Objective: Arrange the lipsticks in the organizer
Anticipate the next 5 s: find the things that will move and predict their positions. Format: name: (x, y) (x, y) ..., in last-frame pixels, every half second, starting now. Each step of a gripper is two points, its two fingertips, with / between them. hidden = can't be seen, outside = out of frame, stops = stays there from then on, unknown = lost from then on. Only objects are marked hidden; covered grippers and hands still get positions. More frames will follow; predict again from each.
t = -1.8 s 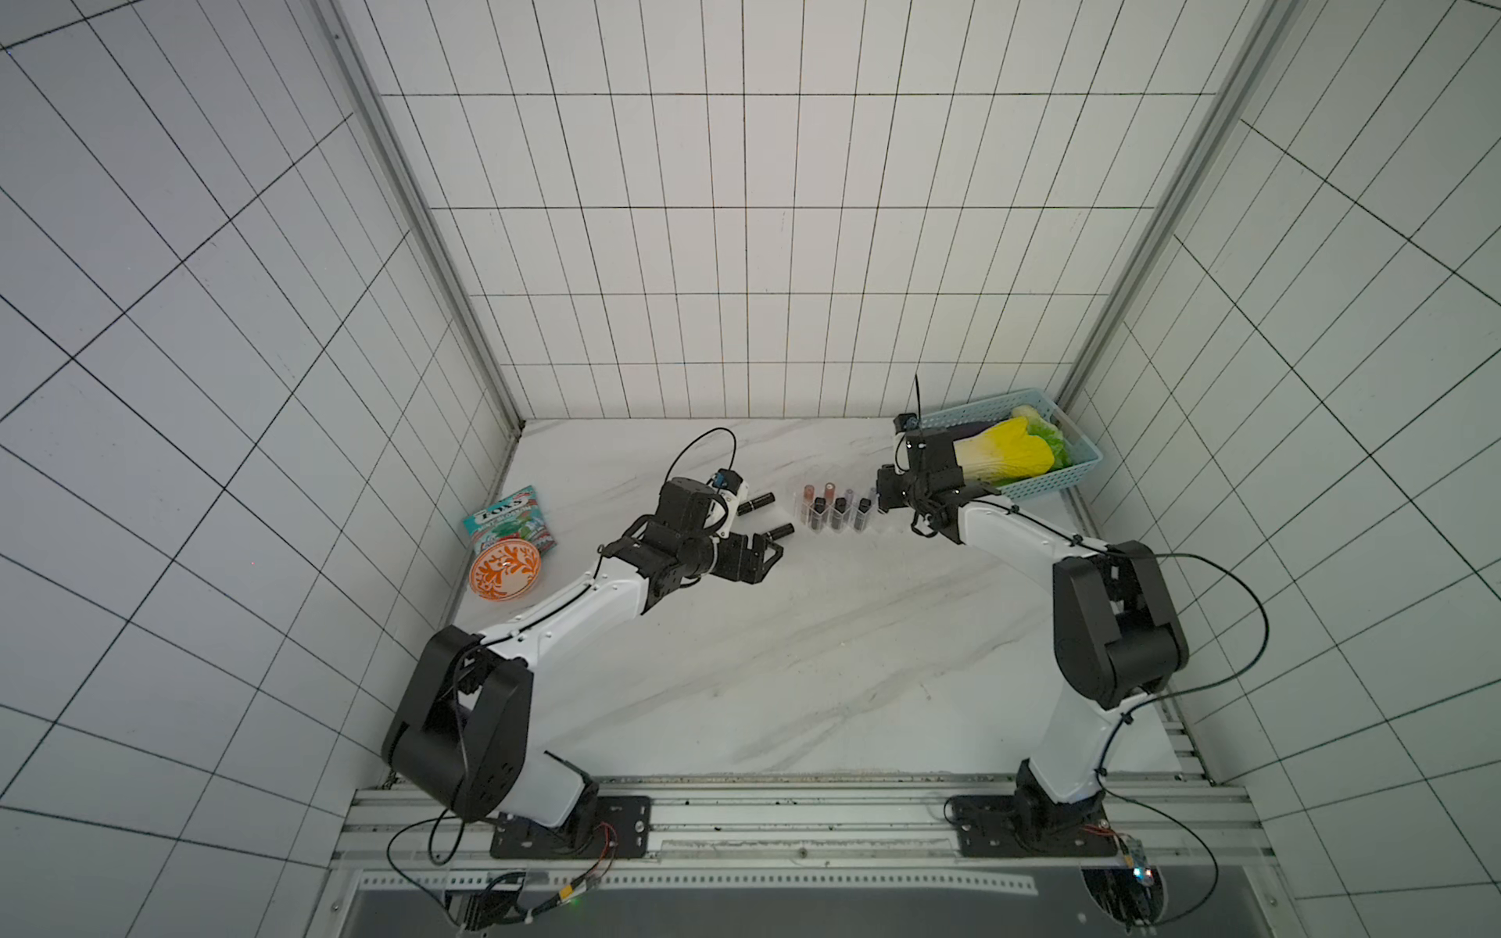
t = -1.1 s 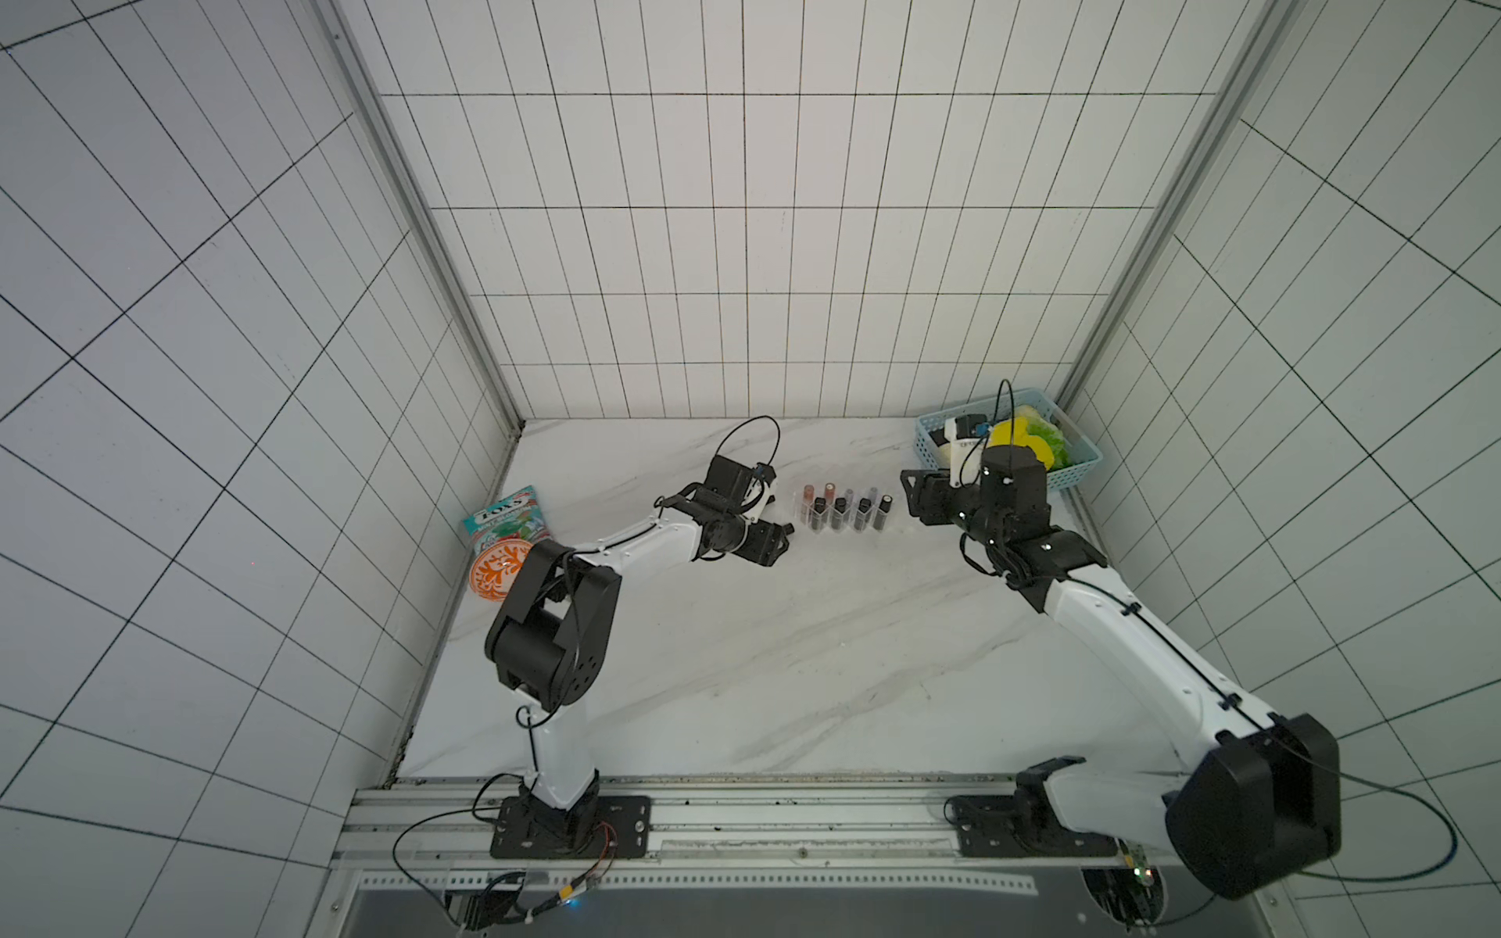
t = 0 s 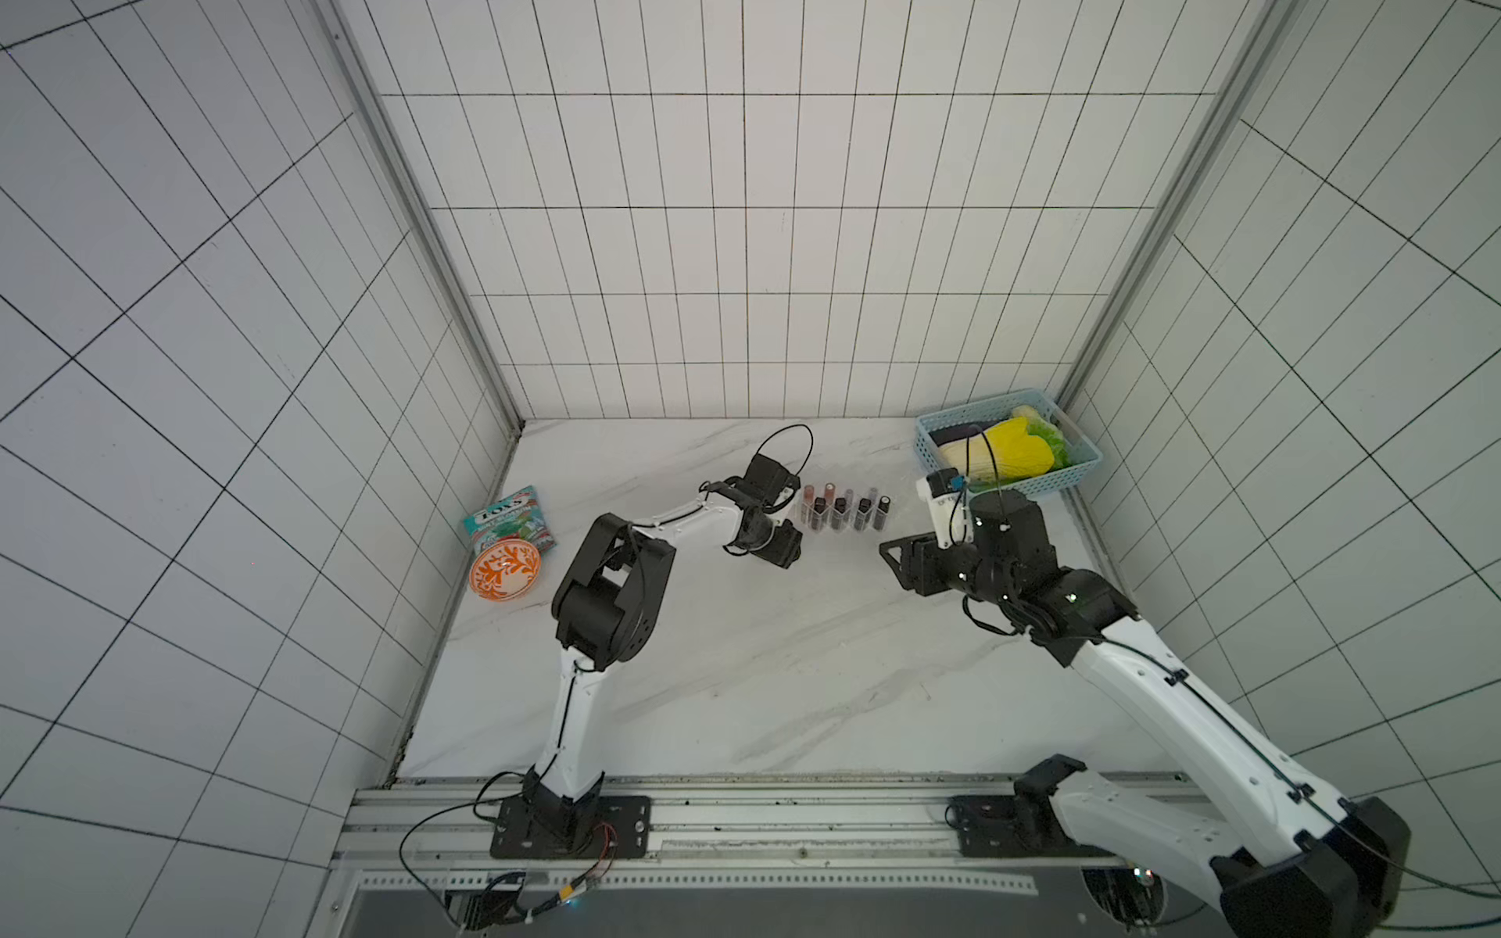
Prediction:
black lipstick: hidden hidden (786, 528) hidden hidden hidden (786, 549) (802, 563) (823, 580) (835, 591) (837, 589)
robot's left gripper: (767, 544)/(797, 558) (783, 565)/(813, 575) (755, 505)/(787, 520) (774, 515)/(803, 531) (771, 512)/(800, 529) (774, 525)/(800, 543) (776, 548)/(782, 552) (789, 577)/(796, 581) (835, 586)/(838, 589) stops
robot's right gripper: (879, 550)/(911, 543) (881, 563)/(913, 558) (877, 568)/(908, 564) (876, 571)/(907, 566) (878, 577)/(908, 573) (882, 578)/(911, 573) (884, 581)/(914, 576) (883, 573)/(916, 568) (861, 572)/(877, 559) (844, 563)/(847, 555) (843, 574)/(845, 568)

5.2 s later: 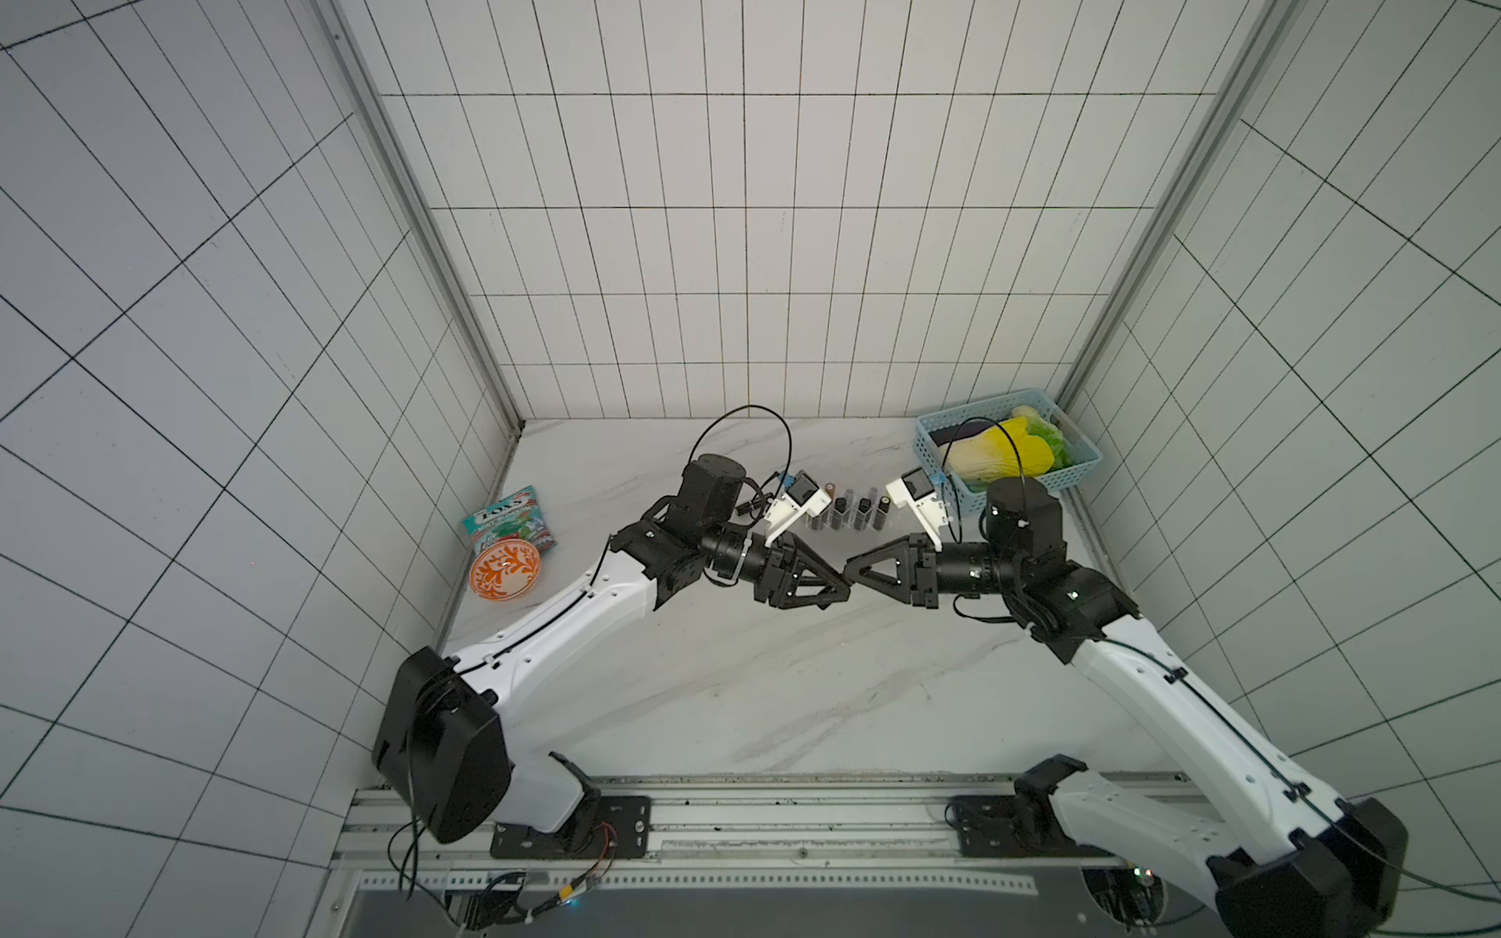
black lipstick: (837, 589) (870, 551) (904, 512) (914, 497) (910, 497) (906, 502) stops
robot's left gripper: (838, 578)/(845, 593) (751, 506)/(792, 523) (726, 501)/(769, 510) (718, 501)/(759, 507) (720, 504)/(760, 510) (720, 506)/(760, 512) (720, 507)/(760, 513) (727, 495)/(765, 503) (728, 497)/(763, 507) (735, 505)/(758, 511) (750, 535)/(757, 537)
robot's right gripper: (845, 570)/(847, 566) (898, 510)/(909, 509) (925, 484)/(937, 484) (914, 478)/(925, 478) (912, 478)/(923, 478) (908, 479)/(919, 479) (910, 484)/(923, 484) (904, 477)/(940, 476) (924, 498)/(959, 497) (911, 531)/(943, 528) (897, 545)/(928, 540)

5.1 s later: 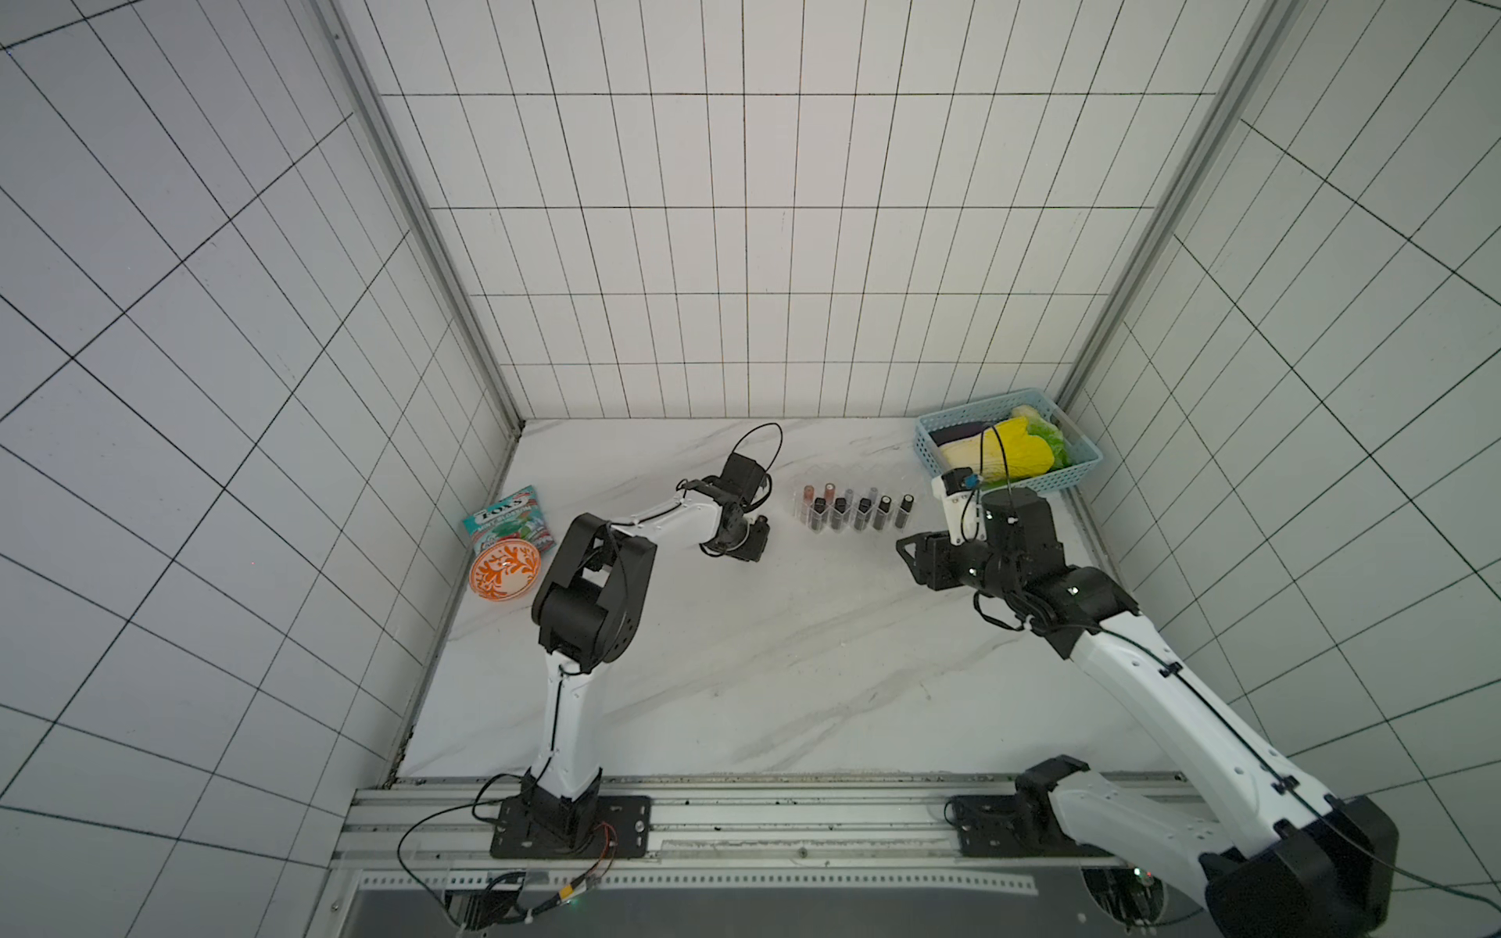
black lipstick with thin band: (760, 535) (790, 586) (802, 596) (816, 605) (829, 608) (835, 611) (829, 616) (820, 625) (810, 634) stops
robot's left gripper: (746, 549)/(753, 551) (777, 600)/(785, 602) (782, 603)/(802, 607) (762, 560)/(799, 566) (807, 583)/(839, 598) (813, 579)/(846, 595) (813, 581)/(833, 590) (763, 591)/(781, 598) (770, 593)/(788, 600) (756, 601)/(774, 607) (750, 604)/(769, 609)
robot's right gripper: (896, 546)/(926, 541) (888, 562)/(918, 559) (884, 578)/(914, 577) (833, 620)/(868, 613) (857, 631)/(895, 627) (867, 644)/(905, 643) (867, 642)/(903, 641) (830, 644)/(865, 644) (794, 627)/(830, 635) (800, 622)/(836, 630) (777, 646)/(816, 653)

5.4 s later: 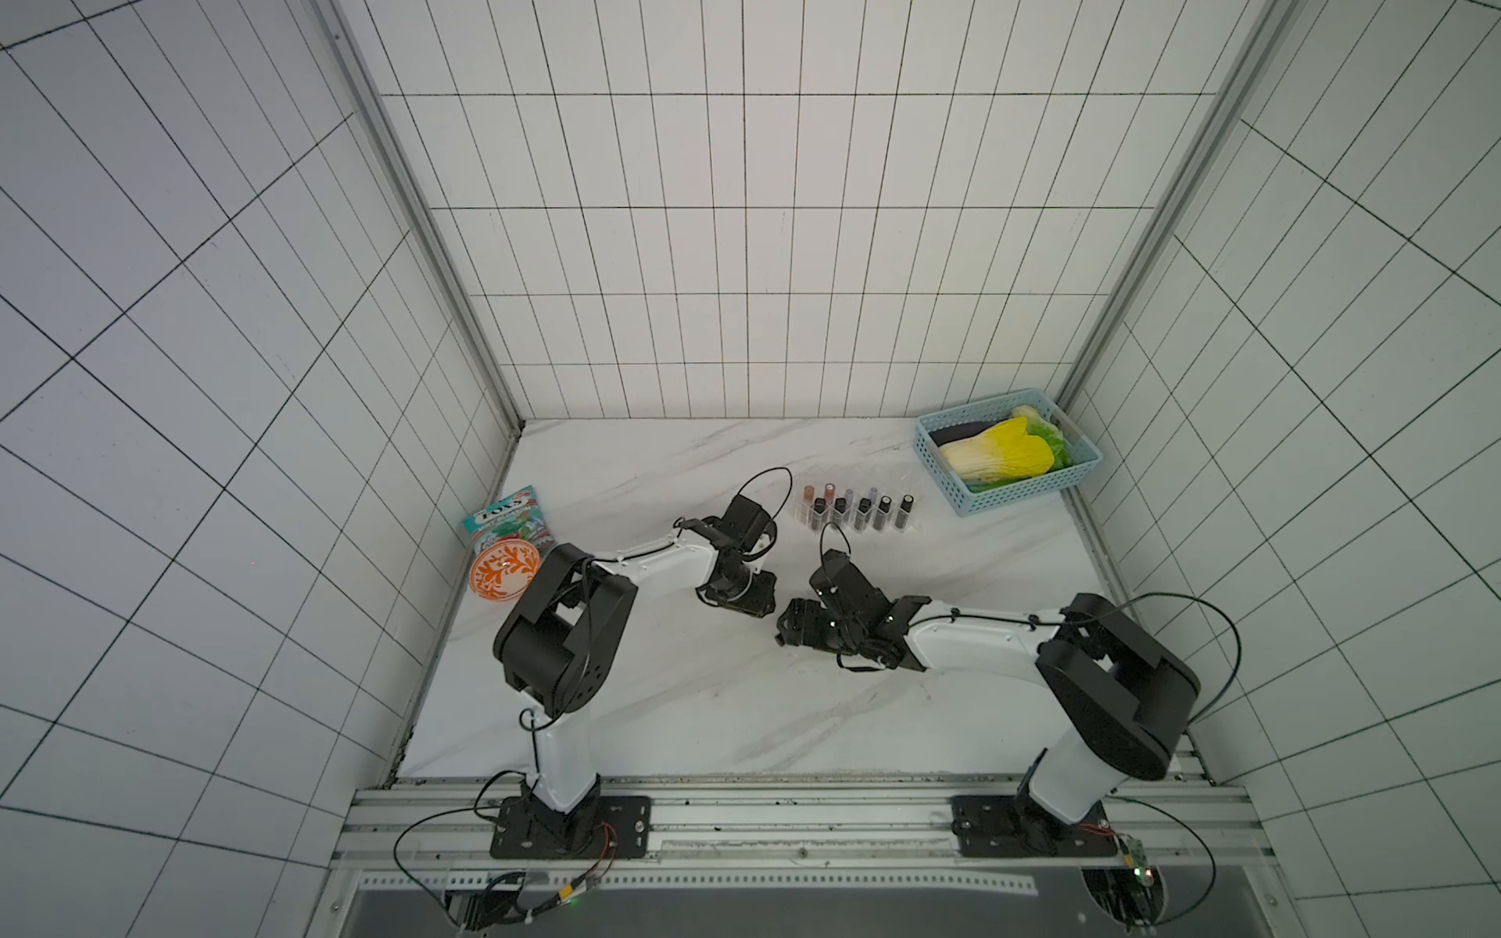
black lipstick with thin band: (797, 631) (791, 622) (798, 623) (804, 624) hidden (908, 471) (876, 503) (844, 535) (839, 548) (838, 562) (840, 573)
robot's left gripper: (752, 606)/(771, 611) (754, 607)/(772, 612) (731, 601)/(749, 604) (687, 578)/(706, 578) (673, 540)/(692, 540) (716, 520)/(737, 524) (810, 530)/(826, 549) (840, 548)/(850, 564) (848, 558)/(850, 561) (834, 589)/(836, 593) (844, 608)/(846, 613)
robot's right gripper: (780, 623)/(815, 630) (788, 608)/(814, 610) (785, 615)/(807, 613) (811, 619)/(822, 617) (915, 473)/(927, 474) (904, 472)/(915, 473) (868, 471)/(874, 471) (833, 527)/(836, 526) (830, 528)/(836, 525) (853, 543)/(873, 529) (841, 567)/(850, 556)

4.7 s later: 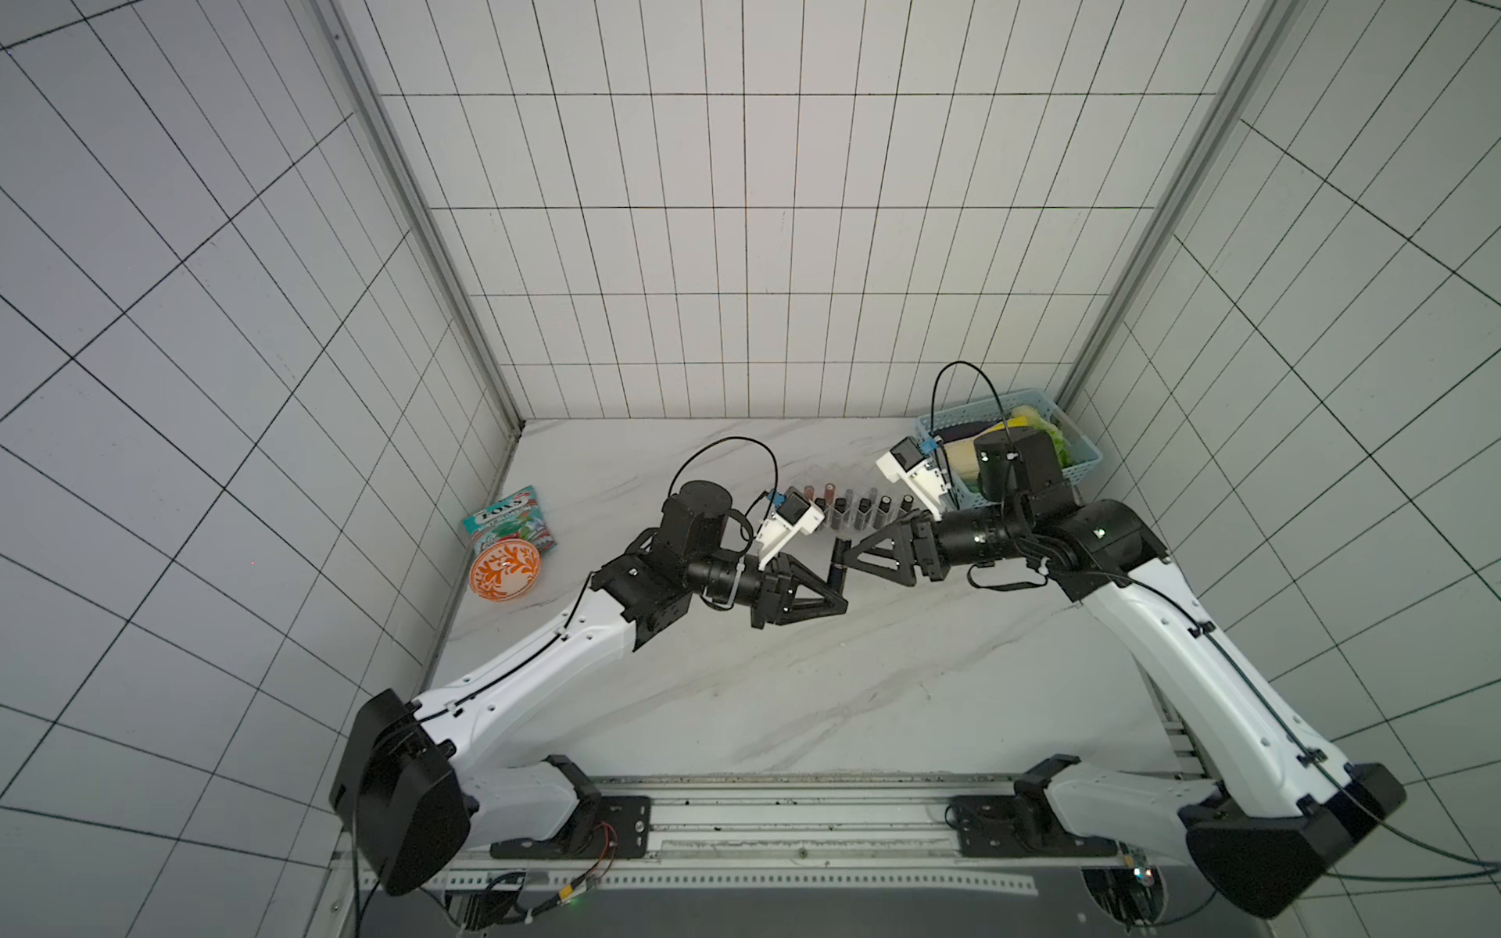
black lipstick with thin band: (837, 567) (842, 577) (842, 577) (867, 544) (892, 512) (903, 481) stops
robot's left gripper: (840, 599)/(842, 604) (845, 608)/(846, 613) (845, 611)/(846, 616) (832, 593)/(848, 628) (707, 526)/(756, 546) (656, 526)/(709, 530) stops
robot's right gripper: (846, 559)/(861, 547) (841, 568)/(847, 559) (837, 566)/(841, 561) (839, 556)/(844, 551) (904, 498)/(917, 496) (905, 471)/(917, 471) stops

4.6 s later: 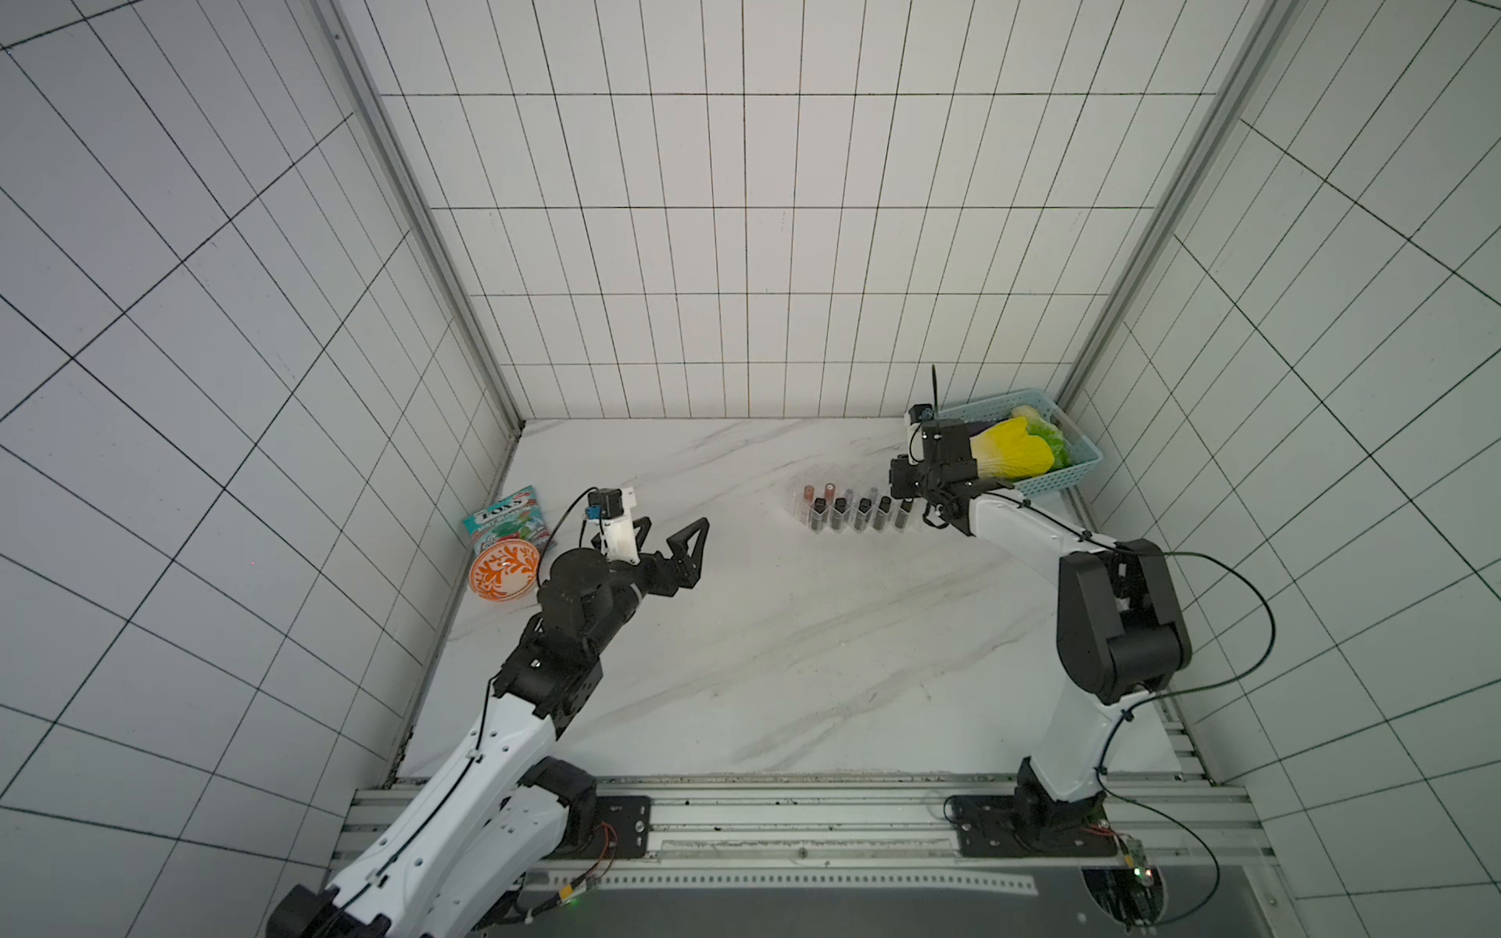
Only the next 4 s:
robot's left gripper: (648, 521)/(701, 523) (648, 520)/(700, 523) (647, 520)/(699, 522) (647, 520)/(699, 522) (591, 522)/(648, 508) (562, 560)/(617, 543) (570, 549)/(625, 541) (570, 531)/(625, 523) (571, 533)/(626, 525)
robot's right gripper: (898, 465)/(910, 464) (897, 465)/(908, 465) (893, 475)/(904, 474) (885, 480)/(916, 478) (910, 455)/(969, 454) (967, 559)/(1029, 561) (980, 539)/(1041, 547) stops

